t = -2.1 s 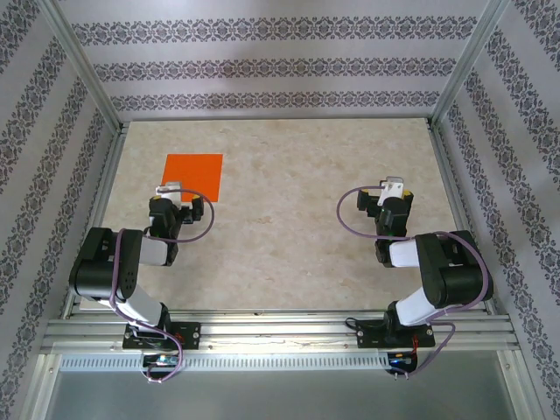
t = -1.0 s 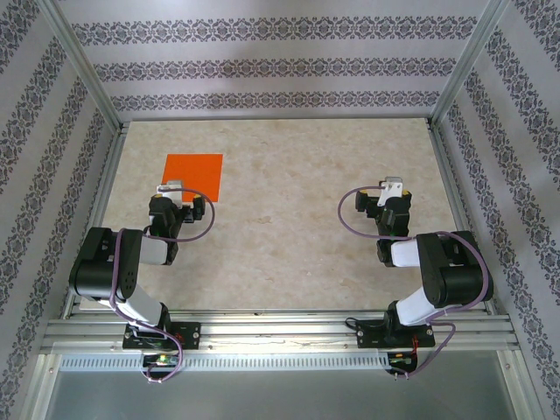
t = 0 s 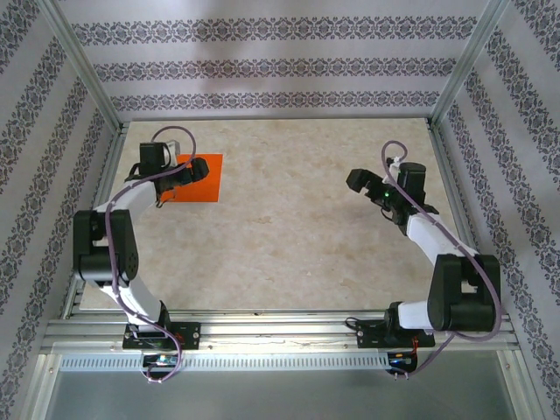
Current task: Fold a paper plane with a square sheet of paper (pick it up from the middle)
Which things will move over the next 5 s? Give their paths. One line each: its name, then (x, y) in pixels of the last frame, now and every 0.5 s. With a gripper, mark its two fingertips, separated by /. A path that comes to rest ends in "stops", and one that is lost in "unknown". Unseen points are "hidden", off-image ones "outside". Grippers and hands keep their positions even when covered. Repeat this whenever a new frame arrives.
orange paper sheet: (192, 178) (192, 178) (210, 191) (228, 211) (236, 227) (241, 235) stops
robot's left gripper: (180, 175)/(204, 167) (189, 191)/(210, 179) (201, 200)/(223, 189) (236, 244)/(261, 236) (226, 226)/(255, 223) (229, 228)/(254, 233) (228, 238)/(251, 240) (230, 231)/(255, 232) (229, 233)/(255, 234) stops
robot's right gripper: (349, 176)/(369, 187) (319, 187)/(335, 198) (312, 197)/(331, 209) (315, 212)/(337, 223) (308, 225)/(331, 235) (300, 227)/(325, 236) stops

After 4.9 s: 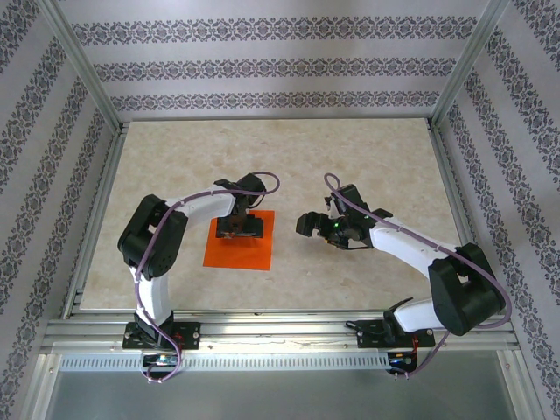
orange paper sheet: (240, 239) (239, 239) (238, 240) (238, 240) (241, 237) (250, 231) (258, 225) (272, 230) (286, 236) (286, 235) (281, 237)
robot's left gripper: (229, 237)/(254, 238) (229, 237)/(253, 237) (223, 232)/(251, 233) (223, 241)/(250, 242) (226, 241)/(251, 242) (233, 240)/(250, 241) (249, 225)/(261, 225) (274, 219)/(284, 215) (280, 239)/(288, 233) (268, 241)/(282, 234) (258, 243)/(273, 239)
robot's right gripper: (299, 230)/(323, 239) (298, 228)/(323, 238) (298, 226)/(323, 235) (299, 226)/(323, 236) (300, 231)/(325, 240) (301, 230)/(325, 240) (328, 216)/(351, 231) (334, 205)/(351, 220) (319, 212)/(330, 223) (308, 223)/(319, 232) (306, 225)/(313, 231)

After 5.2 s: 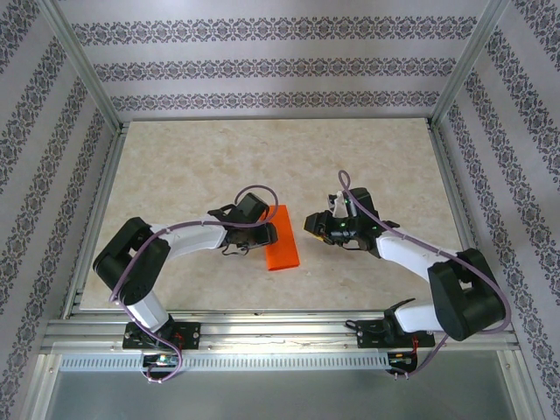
robot's left gripper: (257, 242)/(272, 238) (254, 243)/(270, 240) (254, 243)/(271, 240) (254, 243)/(272, 241) (254, 244)/(272, 241) (254, 244)/(272, 242) (254, 244)/(272, 242) (254, 244)/(272, 242) (254, 244)/(272, 242) (260, 237)/(277, 234) (278, 233)/(279, 233)
robot's right gripper: (303, 226)/(309, 231) (303, 229)/(307, 232) (303, 229)/(307, 233) (302, 234)/(305, 236) (302, 235)/(305, 237) (302, 235)/(305, 237) (302, 236)/(305, 238) (288, 237)/(288, 237) stops

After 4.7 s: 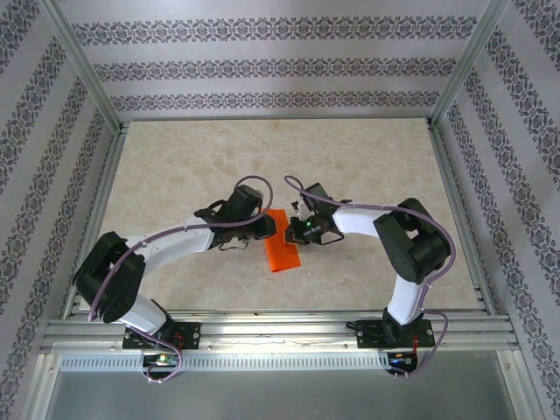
robot's left gripper: (268, 230)/(273, 229) (277, 239)/(278, 239) (269, 247)/(270, 247) (275, 242)/(276, 242) (270, 258)/(270, 258) (274, 256)/(274, 256) (267, 268)/(267, 268) (276, 264)/(276, 264) (271, 274)/(271, 274) (274, 246)/(275, 245) (271, 240)/(271, 240)

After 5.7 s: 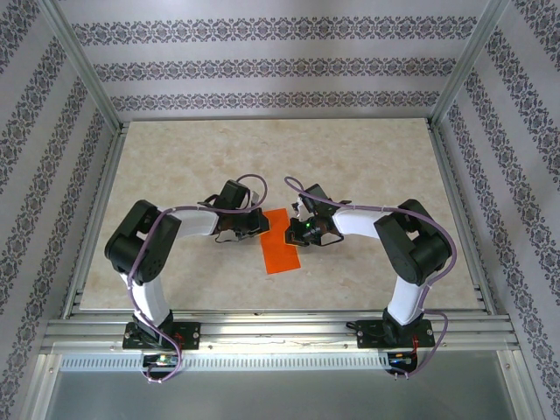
robot's left gripper: (268, 229)/(269, 229) (267, 230)/(269, 229) (264, 221)/(266, 220) (261, 219)/(263, 218) (253, 210)/(255, 209) (265, 224)/(267, 223) (262, 254)/(265, 253) (274, 243)/(274, 243) (273, 262)/(274, 262) (278, 271)/(278, 271) (272, 249)/(280, 249)

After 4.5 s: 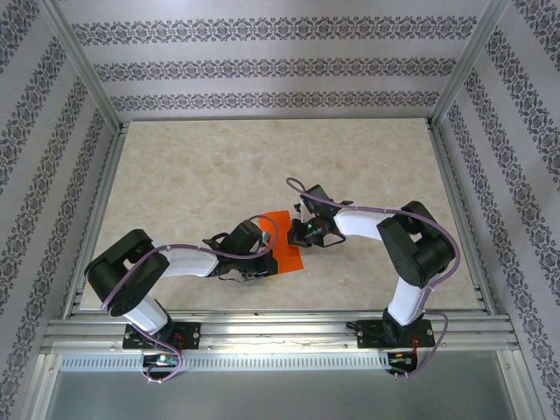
robot's left gripper: (277, 272)/(278, 272) (272, 248)/(281, 248) (248, 221)/(265, 215) (270, 224)/(273, 222) (269, 228)/(271, 227) (271, 227)/(273, 226) (278, 217)/(285, 215) (290, 236)/(302, 244) (297, 252)/(311, 268) (291, 254)/(299, 265) (295, 257)/(297, 259)
robot's right gripper: (290, 243)/(290, 243) (291, 238)/(294, 239) (319, 228)/(329, 230) (312, 245)/(317, 248) (301, 255)/(308, 259) (291, 249)/(298, 253) (291, 237)/(296, 241) stops

